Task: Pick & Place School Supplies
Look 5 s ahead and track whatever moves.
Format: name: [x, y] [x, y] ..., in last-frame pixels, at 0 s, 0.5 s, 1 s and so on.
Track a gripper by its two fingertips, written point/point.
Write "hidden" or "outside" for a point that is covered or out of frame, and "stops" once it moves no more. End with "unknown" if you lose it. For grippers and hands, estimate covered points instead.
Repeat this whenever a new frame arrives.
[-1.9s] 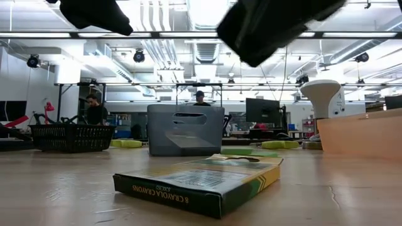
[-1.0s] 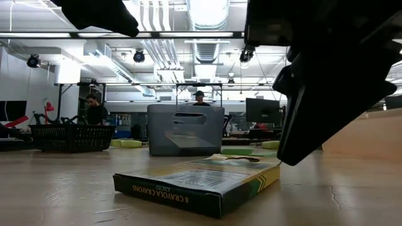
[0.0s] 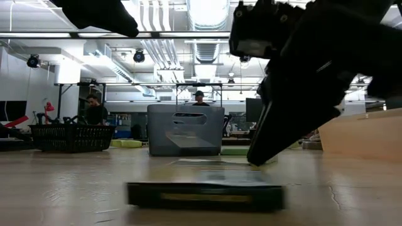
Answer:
Crayola crayon box: [207, 184] [239, 183] stops
robot's left gripper: [136, 34]/[136, 28] [136, 34]/[136, 28] [136, 34]/[137, 27] [129, 64]/[132, 58] [128, 69]/[132, 63] [126, 71]/[132, 61] [136, 77]/[143, 65] [159, 69]/[168, 55] [157, 69]/[166, 57] [134, 97]/[145, 83] [137, 123]/[152, 108]
robot's right gripper: [253, 163]/[252, 160] [247, 148]/[246, 146] [274, 94]/[268, 94] [283, 96]/[274, 95] [280, 98]/[272, 97] [288, 107]/[279, 106] [325, 148]/[313, 146] [363, 151]/[346, 151] [356, 113]/[339, 116] [310, 75]/[296, 79] [292, 81]/[282, 84]

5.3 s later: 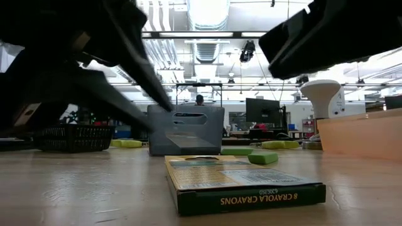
robot's left gripper: [152, 123]/[168, 106] [160, 118]/[175, 101] [144, 126]/[160, 110] [133, 139]/[150, 123] [141, 140]/[156, 126] [145, 139]/[159, 126] [151, 133]/[165, 119] [152, 132]/[168, 117] [143, 141]/[171, 113] [146, 137]/[176, 107] [146, 137]/[175, 107]
robot's right gripper: [285, 73]/[274, 76] [266, 123]/[257, 123] [263, 117]/[254, 117] [261, 115]/[253, 116] [261, 115]/[253, 116] [261, 115]/[253, 116] [261, 116]/[253, 117] [262, 117]/[253, 118] [263, 120]/[254, 120] [261, 147]/[252, 145] [252, 179]/[244, 175]

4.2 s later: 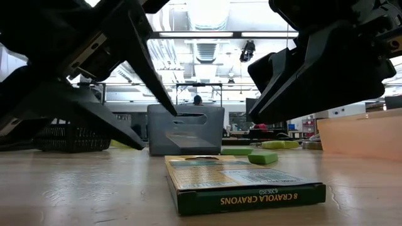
robot's left gripper: [143, 140]/[172, 111] [147, 136]/[177, 106] [146, 137]/[175, 107] [145, 138]/[174, 110] [147, 138]/[175, 110] [157, 129]/[182, 102] [158, 127]/[182, 102] [159, 128]/[186, 98] [152, 177]/[183, 148] [162, 168]/[190, 144] [173, 163]/[199, 141]
robot's right gripper: [263, 120]/[254, 120] [250, 179]/[241, 175] [263, 179]/[254, 176] [266, 183]/[257, 179] [268, 185]/[260, 182] [274, 190]/[265, 186] [278, 191]/[268, 187] [286, 195]/[276, 191] stops

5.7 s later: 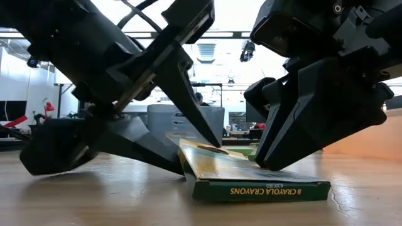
Crayola crayon box: [243, 175] [243, 173] [244, 173] [246, 172] [243, 168] [233, 148] [226, 110] [202, 47] [187, 19] [182, 53] [176, 87]
robot's left gripper: [188, 169]/[214, 144] [192, 166]/[217, 141] [198, 161]/[210, 149] [199, 159]/[209, 150] [200, 157]/[209, 148] [206, 117]/[212, 110] [209, 87]/[214, 81] [197, 27]/[201, 21] outside [175, 49]/[178, 47] [167, 81]/[170, 80]
robot's right gripper: [285, 194]/[275, 191] [285, 194]/[275, 191] [285, 195]/[276, 191] [283, 161]/[274, 159] [288, 103]/[280, 103] [297, 117]/[291, 116] [303, 127]/[297, 125] [311, 126]/[304, 124] stops

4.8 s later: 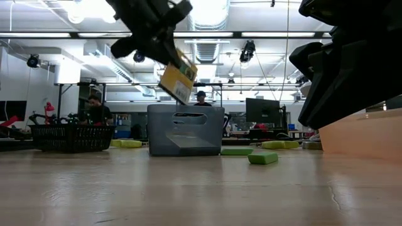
Crayola crayon box: [178, 77] [174, 102] [175, 109] [175, 109] [175, 110] [175, 110] [175, 117] [174, 126] [175, 129] [176, 136] [177, 137]
robot's left gripper: [174, 66]/[177, 65] [168, 95]/[171, 94] [167, 103]/[170, 102] [168, 104]/[172, 102] [168, 104]/[173, 101] [169, 103]/[174, 101] [169, 105]/[174, 102] [167, 117]/[173, 114] [167, 119]/[174, 115] [166, 117]/[178, 110] [170, 72]/[178, 61]
robot's right gripper: [311, 126]/[304, 124] [311, 126]/[304, 124] [311, 126]/[304, 124] [311, 126]/[304, 124] [311, 127]/[304, 125] [293, 119]/[289, 117] [293, 119]/[288, 117] [291, 117]/[287, 115] stops

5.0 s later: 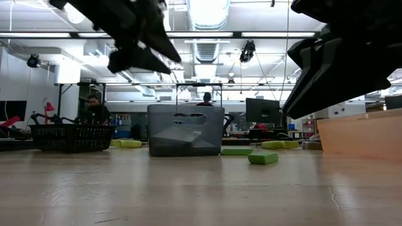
robot's left gripper: [170, 72]/[178, 61] [150, 34]/[153, 20] [146, 31]/[151, 20] [130, 59]/[131, 58] [132, 45]/[133, 38] [118, 62]/[120, 58] [85, 73]/[95, 68] [22, 96]/[44, 96] outside outside outside

